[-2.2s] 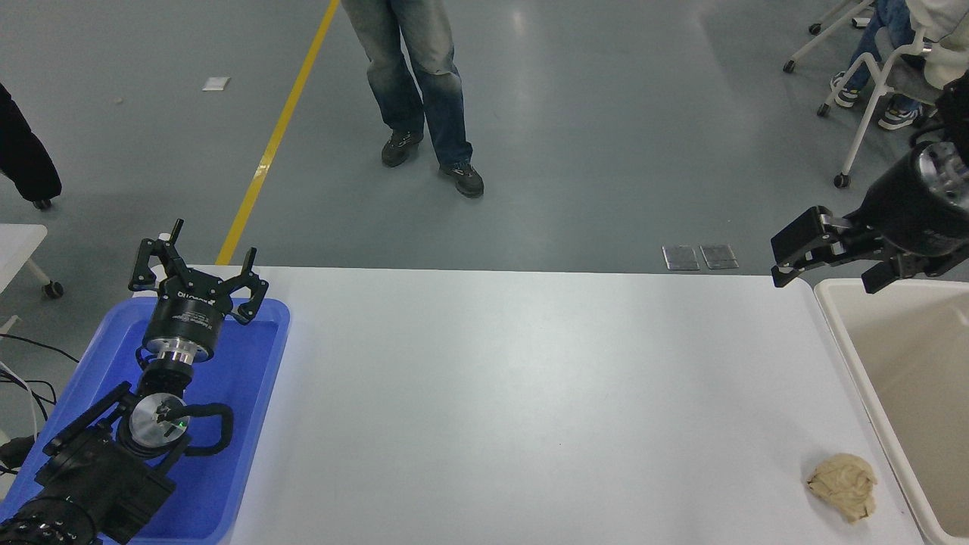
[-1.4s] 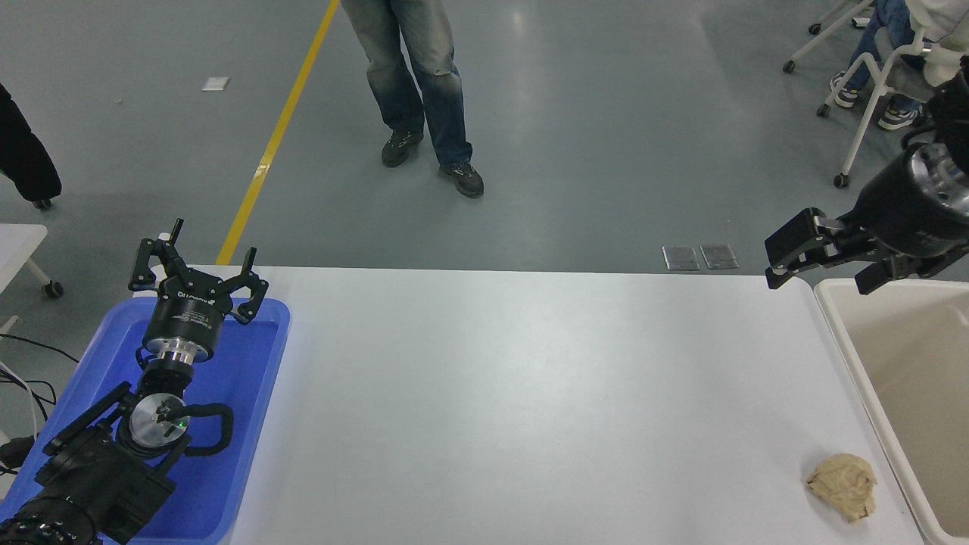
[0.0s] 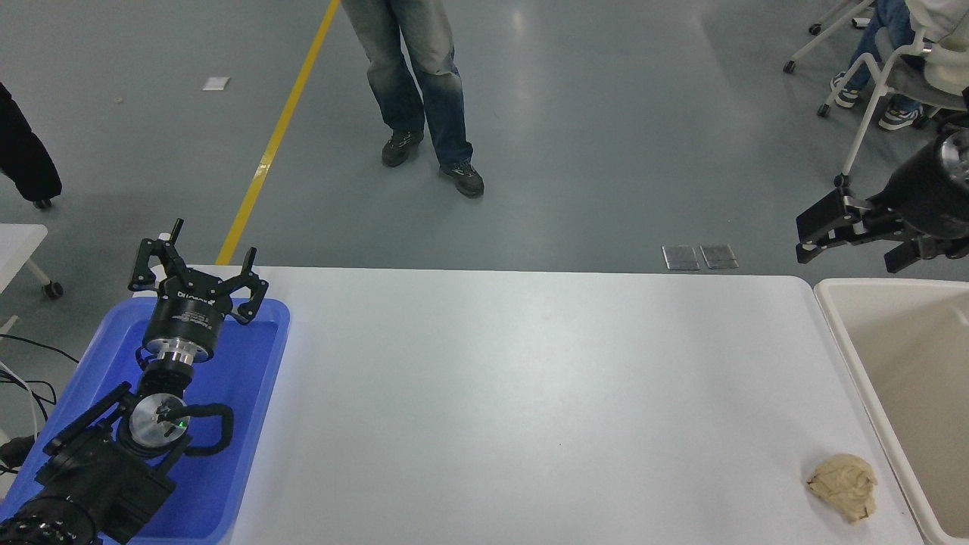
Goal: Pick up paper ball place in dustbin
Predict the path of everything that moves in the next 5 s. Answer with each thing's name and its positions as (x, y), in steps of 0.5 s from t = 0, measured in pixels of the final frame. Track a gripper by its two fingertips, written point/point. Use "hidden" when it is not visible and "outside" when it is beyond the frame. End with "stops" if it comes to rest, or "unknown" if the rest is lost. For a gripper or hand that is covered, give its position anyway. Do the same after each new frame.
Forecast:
crumpled brown paper ball: (843, 486) (843, 486) (843, 486) (843, 486) (843, 486) (849, 485) (870, 464) (902, 399) (939, 295) (960, 250) hidden
robot's right gripper: (804, 255)/(887, 264) (842, 301)/(924, 309) (840, 389)/(916, 403) (821, 436)/(893, 458) (820, 455)/(890, 483) (844, 478)/(844, 478) (863, 461)/(863, 461) (898, 376)/(898, 376) (935, 272)/(935, 272) (965, 227)/(965, 227) outside

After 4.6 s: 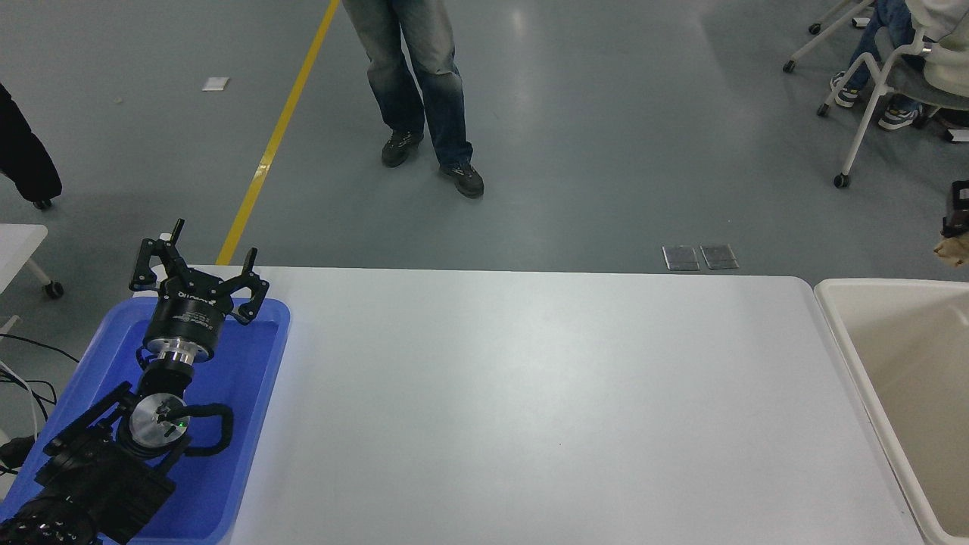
robot's right gripper: (967, 226)/(967, 226) outside outside outside outside outside (946, 330)/outside (838, 209)/(834, 266) (851, 143)/(804, 193) (851, 193)/(792, 233) (827, 210)/(768, 247)

